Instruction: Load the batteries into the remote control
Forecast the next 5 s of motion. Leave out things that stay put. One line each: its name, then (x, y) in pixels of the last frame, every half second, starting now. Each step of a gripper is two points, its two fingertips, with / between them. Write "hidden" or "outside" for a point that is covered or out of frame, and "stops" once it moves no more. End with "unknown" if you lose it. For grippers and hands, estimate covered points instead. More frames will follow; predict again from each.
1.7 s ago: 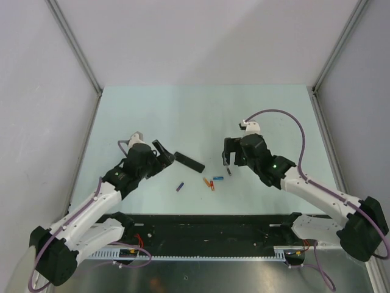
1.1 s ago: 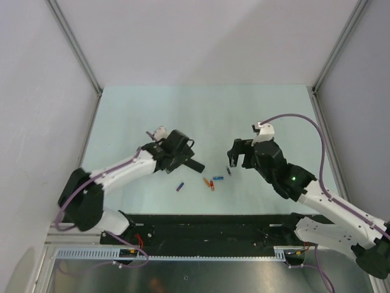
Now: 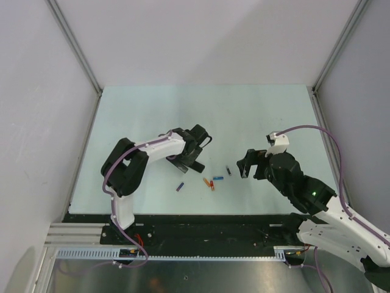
black remote control: (190, 162) (189, 162) (189, 163) (190, 156) (192, 145) (203, 145) (204, 149) (203, 151) (203, 150) (205, 151) (207, 151)
black battery cover: (198, 167) (198, 167) (197, 168) (196, 164) (195, 157) (205, 160) (206, 166) (206, 167) (205, 166) (208, 166) (211, 165)
robot's left gripper: (185, 170)/(195, 157) (183, 168)/(191, 156) (183, 167)/(188, 160) (184, 162)/(187, 159) (191, 143)/(196, 142) (203, 143)/(204, 145) (205, 146)/(204, 149) (204, 148)/(203, 150) (205, 147)/(203, 149) (204, 147)/(203, 150) (198, 142)/(196, 146)
robot's right gripper: (238, 162)/(259, 160) (238, 163)/(260, 161) (239, 163)/(260, 162) (239, 163)/(259, 161) (229, 164)/(247, 160) (210, 169)/(219, 162) (209, 166)/(215, 158) (206, 166)/(210, 159) (201, 171)/(206, 165) (201, 170)/(204, 167) (206, 174)/(211, 169)

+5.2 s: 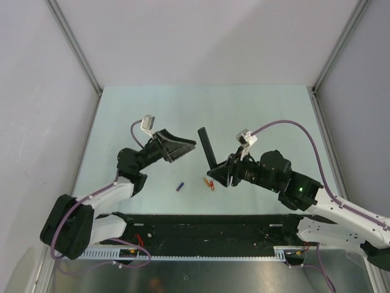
black remote control: (208, 151) (207, 152) (206, 154) (205, 156) (205, 155) (201, 151) (193, 149) (190, 150) stops
black battery cover: (212, 165) hidden hidden hidden hidden (204, 161) (201, 161) stops
robot's left gripper: (195, 141)/(194, 145) (193, 147)/(204, 149) (195, 152)/(208, 152) (204, 149)/(210, 149) (208, 149)/(210, 149) (205, 146)/(207, 146) (189, 142)/(191, 142) stops
robot's right gripper: (208, 172)/(214, 167) (214, 174)/(222, 170) (209, 174)/(218, 170) (207, 174)/(216, 170) (207, 174)/(216, 170) (204, 176)/(223, 168) (218, 159)/(232, 162) (201, 158)/(209, 161) (197, 158)/(204, 160) (197, 157)/(201, 160) (196, 157)/(200, 159)

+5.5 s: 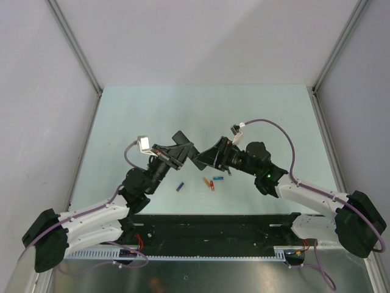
black remote control: (190, 151) (197, 157) (202, 161) (203, 162) (205, 162) (205, 162) (204, 160) (198, 164) (189, 177) (186, 179) (185, 178)
black battery cover: (199, 162) (204, 169) hidden hidden hidden hidden hidden hidden hidden hidden (250, 165)
robot's left gripper: (191, 142)/(192, 143) (194, 145)/(195, 145) (208, 154)/(208, 153) (209, 155)/(209, 154) (209, 154)/(210, 154) (209, 154)/(210, 154) (209, 153)/(210, 153) (203, 151)/(203, 150) (191, 170)/(191, 170) (190, 174)/(190, 173) (188, 169)/(187, 168)
robot's right gripper: (194, 157)/(201, 160) (208, 153)/(221, 153) (209, 178)/(229, 171) (205, 180)/(223, 173) (205, 179)/(219, 174) (207, 180)/(216, 176) (210, 179)/(219, 176) (229, 170)/(238, 168) (248, 167)/(257, 167) (248, 169)/(257, 168) (239, 163)/(259, 162)

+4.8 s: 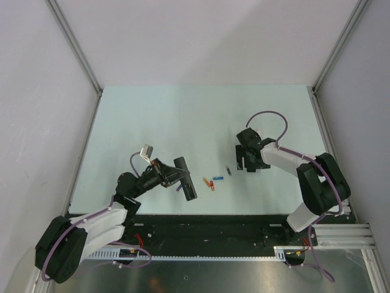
black remote control: (185, 179) (186, 178) (186, 178) (184, 176) (182, 175) (182, 175) (182, 175) (182, 175) (182, 175) (182, 175) (189, 169)
robot's right gripper: (243, 168)/(261, 167) (230, 160)/(251, 158) (234, 171)/(243, 171) (219, 186)/(225, 184) (210, 185)/(218, 183) (210, 182)/(216, 180) (211, 182)/(216, 181) (210, 182)/(215, 181) (211, 182)/(214, 181) (212, 181)/(212, 181) (209, 164)/(209, 164)

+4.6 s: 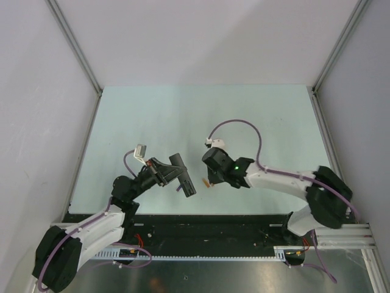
black remote control: (183, 175) (191, 167) (196, 164) (201, 164) (204, 164) stops
robot's left gripper: (186, 167)/(186, 167) (191, 161)/(191, 160) (203, 157)/(203, 157) (208, 156)/(208, 155) stops
robot's right gripper: (211, 177)/(211, 177) (209, 164)/(209, 164) (206, 167)/(206, 167) (206, 167)/(206, 167) (206, 167)/(206, 167) (206, 165)/(206, 165) (207, 166)/(207, 166) (207, 171)/(207, 171) (207, 173)/(209, 173) (204, 175)/(211, 173) (201, 174)/(213, 170)

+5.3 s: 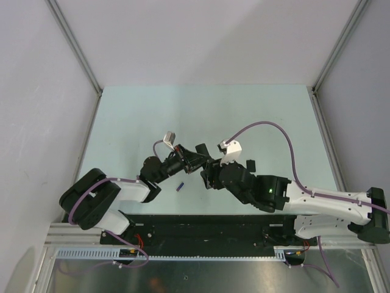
black remote control: (206, 164) (208, 161) (209, 158) (210, 157) (210, 154) (208, 153) stops
robot's left gripper: (211, 157)/(211, 156) (211, 155)/(211, 154) (212, 152)/(213, 151) (213, 149)/(213, 149) (213, 146)/(213, 146) (211, 146)/(211, 145) stops
robot's right gripper: (202, 172)/(215, 168) (212, 165)/(227, 163) (214, 161)/(226, 168) (211, 165)/(222, 173) (210, 164)/(221, 174) (210, 159)/(219, 170) (209, 158)/(218, 168) (209, 158)/(217, 168) (208, 158)/(216, 167) (208, 159)/(214, 167) (207, 160)/(212, 166)

